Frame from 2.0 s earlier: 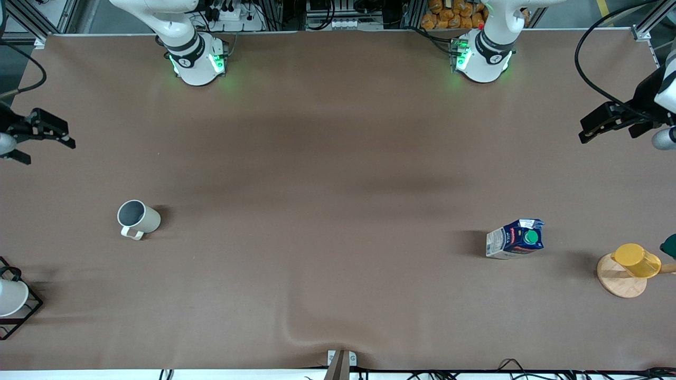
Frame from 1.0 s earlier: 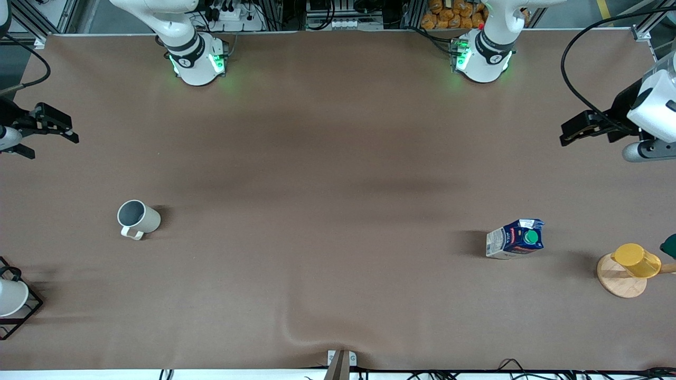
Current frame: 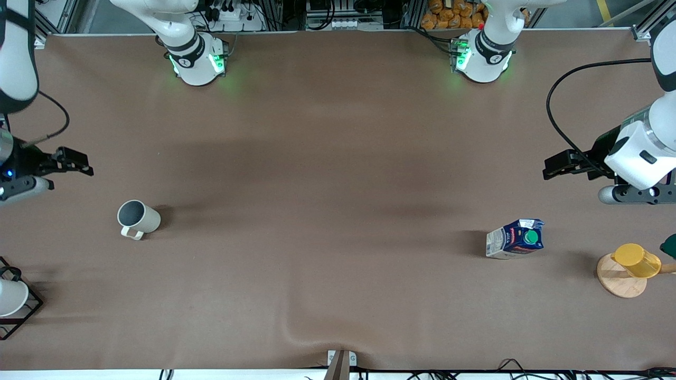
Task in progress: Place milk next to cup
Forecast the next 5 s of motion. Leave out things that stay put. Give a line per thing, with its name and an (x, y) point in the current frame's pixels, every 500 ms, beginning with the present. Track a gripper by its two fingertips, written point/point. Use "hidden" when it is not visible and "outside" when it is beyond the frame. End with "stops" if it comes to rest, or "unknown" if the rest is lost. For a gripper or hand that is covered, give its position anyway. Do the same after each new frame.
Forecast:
grey mug: (138, 218) (138, 218) (138, 218) (138, 218) (138, 218) (158, 216) (207, 209) (268, 208) (317, 213) (337, 217) (338, 217)
blue and white milk carton: (514, 239) (514, 239) (514, 239) (514, 239) (514, 239) (514, 239) (514, 239) (514, 239) (514, 240) (498, 237) (460, 223)
robot's left gripper: (546, 176)/(587, 176) (544, 183)/(585, 183) (548, 190)/(590, 192) (537, 209)/(577, 212) (523, 231)/(559, 235) (518, 232)/(553, 236) (515, 236)/(548, 239) (517, 234)/(548, 237) (517, 236)/(534, 238) (516, 234)/(531, 236) (470, 220)/(486, 220)
robot's right gripper: (54, 185)/(90, 172) (62, 199)/(96, 188) (77, 214)/(109, 204) (93, 222)/(121, 214) (117, 223)/(122, 221) (134, 215)/(135, 214) (178, 206)/(180, 207) (256, 200)/(257, 201) (312, 205)/(313, 206) (330, 208)/(331, 209) (320, 202)/(332, 212)

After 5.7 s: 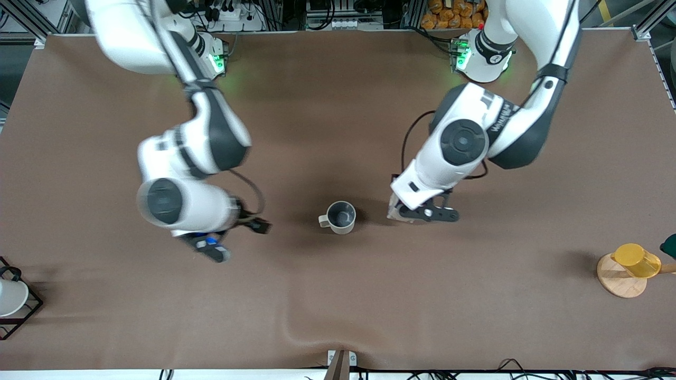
blue and white milk carton: (405, 204) (379, 185) (358, 174) (344, 177) (343, 182) stops
robot's left gripper: (404, 191)/(421, 193) (375, 172)/(392, 173) (348, 161)/(364, 160) (335, 169)/(350, 169) (338, 175)/(353, 174) (334, 176)/(358, 174) (338, 179)/(371, 176) (455, 180)/(495, 171) (553, 149)/(596, 137) (578, 143)/(623, 133) (576, 148)/(619, 137)
robot's right gripper: (235, 207)/(264, 223) (128, 217)/(160, 221) (90, 210)/(126, 210) (63, 175)/(101, 175) (61, 164)/(99, 164) (51, 165)/(90, 165) (45, 164)/(86, 165) (47, 162)/(86, 164) stops

